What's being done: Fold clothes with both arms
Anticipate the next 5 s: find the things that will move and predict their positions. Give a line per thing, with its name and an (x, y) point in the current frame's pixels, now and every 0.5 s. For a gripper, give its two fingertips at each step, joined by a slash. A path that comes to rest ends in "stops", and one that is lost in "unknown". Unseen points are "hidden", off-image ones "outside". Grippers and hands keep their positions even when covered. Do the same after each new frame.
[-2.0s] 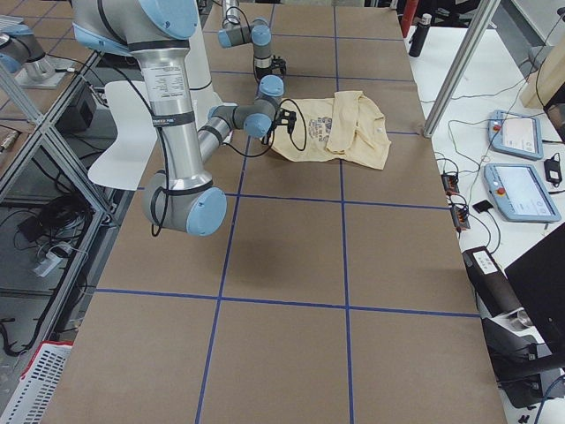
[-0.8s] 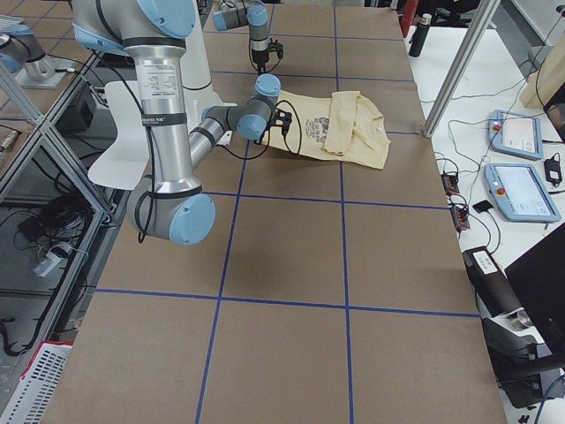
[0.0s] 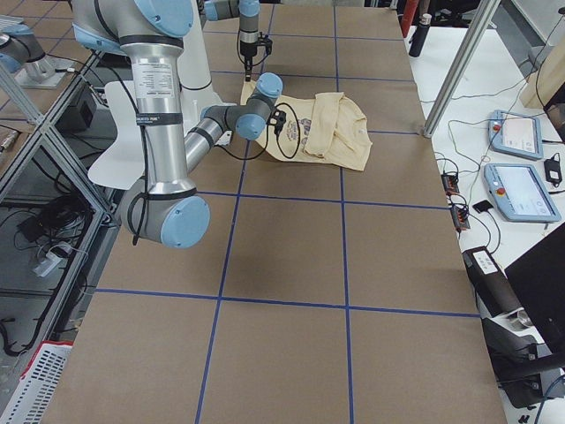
pale yellow shirt: (310, 126) (320, 128) (330, 130) (334, 130) stops
robot's left gripper: (249, 82)/(249, 82) (274, 70)/(274, 70) (311, 59)/(311, 59) (332, 68)/(332, 68) (344, 75)/(344, 75) (352, 88)/(352, 88) (352, 95)/(352, 96) (351, 99)/(351, 99) (353, 95)/(354, 96) stops
robot's right gripper: (247, 135)/(247, 136) (280, 127)/(280, 127) (314, 120)/(314, 121) (337, 122)/(337, 123) (355, 128)/(354, 129) (358, 141)/(358, 142) (355, 148)/(355, 148) (357, 153)/(357, 153) stops

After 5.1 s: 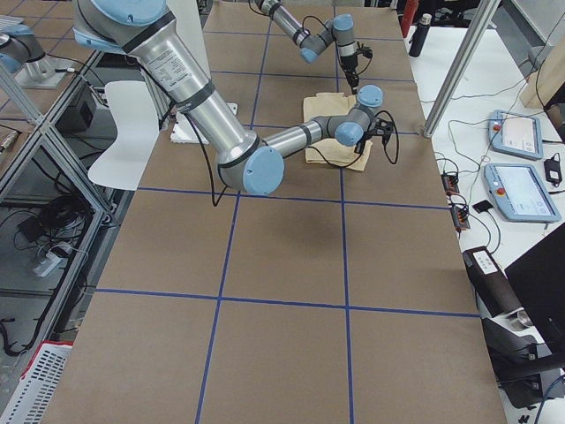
pale yellow shirt: (336, 131) (336, 131) (336, 131) (336, 131) (336, 131) (336, 131) (335, 131) (333, 131) (319, 130) (300, 128) (291, 127)
robot's left gripper: (354, 95)/(355, 95) (351, 83)/(355, 86) (346, 72)/(351, 76) (346, 68)/(350, 72) (345, 68)/(349, 72) (345, 68)/(349, 72) (345, 68)/(349, 72) (345, 68)/(349, 72) (345, 68)/(349, 71) (343, 66)/(347, 69) (341, 66)/(345, 70)
robot's right gripper: (359, 152)/(359, 152) (359, 140)/(356, 153) (337, 138)/(331, 156) (320, 146)/(313, 163) (315, 147)/(308, 163) (313, 150)/(308, 164) (311, 155)/(309, 160) (305, 151)/(305, 151) (279, 139)/(279, 139) (250, 125)/(250, 125) (235, 110)/(235, 112)

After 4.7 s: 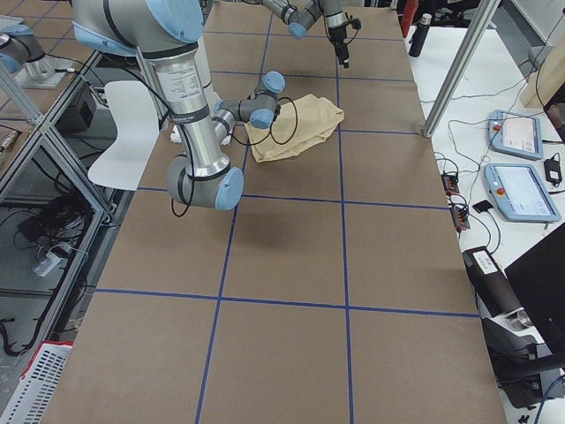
robot's left gripper: (342, 66)/(346, 69) (340, 66)/(344, 70) (339, 67)/(343, 70) (328, 74)/(332, 77) (309, 90)/(313, 93) (307, 94)/(310, 98) (307, 95)/(310, 100) (308, 97)/(310, 100) (309, 99)/(309, 100) (310, 101)/(310, 101) (323, 101)/(323, 102)
robot's right gripper: (242, 118)/(242, 118) (237, 107)/(235, 112) (263, 99)/(253, 114) (296, 98)/(285, 115) (308, 103)/(297, 120) (309, 104)/(298, 121) stops

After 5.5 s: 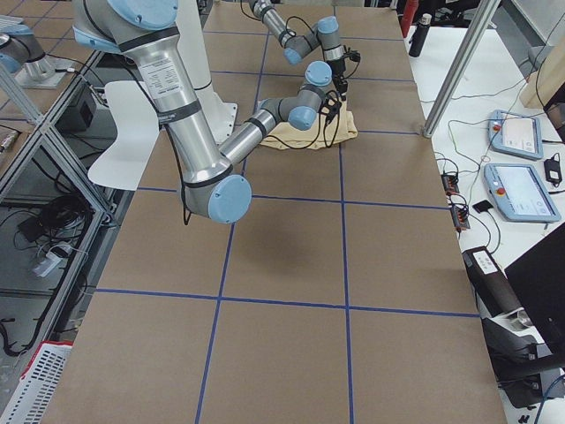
pale yellow shirt: (307, 125) (319, 122) (322, 122) stops
robot's left gripper: (344, 101)/(344, 101) (360, 98)/(361, 98) (369, 94)/(371, 95) (367, 84)/(374, 89) (350, 71)/(354, 76) (339, 65)/(342, 70) stops
robot's right gripper: (313, 111)/(302, 128) (315, 112)/(304, 129) (315, 113)/(304, 130) (315, 113)/(305, 130) (305, 112)/(299, 130) (289, 112)/(287, 126) (288, 118)/(290, 130) (283, 126)/(285, 137) (281, 129)/(284, 141) (279, 131)/(281, 142) (277, 137)/(279, 148)

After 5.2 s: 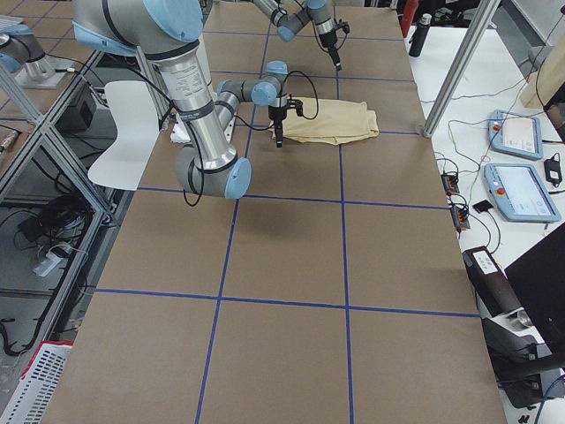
robot's left gripper: (337, 66)/(339, 71) (337, 66)/(340, 71) (337, 66)/(340, 71) (337, 66)/(340, 71) (337, 67)/(340, 72) (336, 67)/(339, 73) (336, 67)/(339, 73) (335, 68)/(338, 72) (317, 76)/(322, 78) (301, 87)/(306, 89) (291, 94)/(297, 97)
robot's right gripper: (278, 136)/(280, 147) (293, 122)/(295, 135) (307, 125)/(311, 137) (311, 131)/(315, 143) (315, 135)/(319, 147) (320, 143)/(324, 154) (330, 140)/(334, 151) (327, 128)/(331, 141) (309, 118)/(310, 134) (304, 113)/(302, 130) (304, 114)/(301, 130)

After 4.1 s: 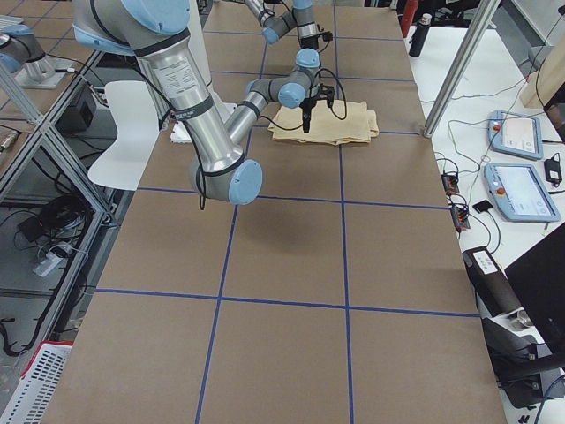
robot's left gripper: (314, 78)/(319, 79) (298, 89)/(303, 92) (290, 94)/(296, 98) (287, 95)/(292, 100) (286, 97)/(290, 101) (285, 99)/(288, 102) stops
robot's right gripper: (307, 117)/(307, 133) (304, 113)/(302, 130) (304, 114)/(301, 130) (304, 114)/(302, 130) (304, 113)/(302, 129) (304, 113)/(302, 130) (304, 113)/(302, 129) (304, 114)/(302, 131) (301, 112)/(296, 128) (290, 111)/(280, 124) (289, 116)/(275, 127)

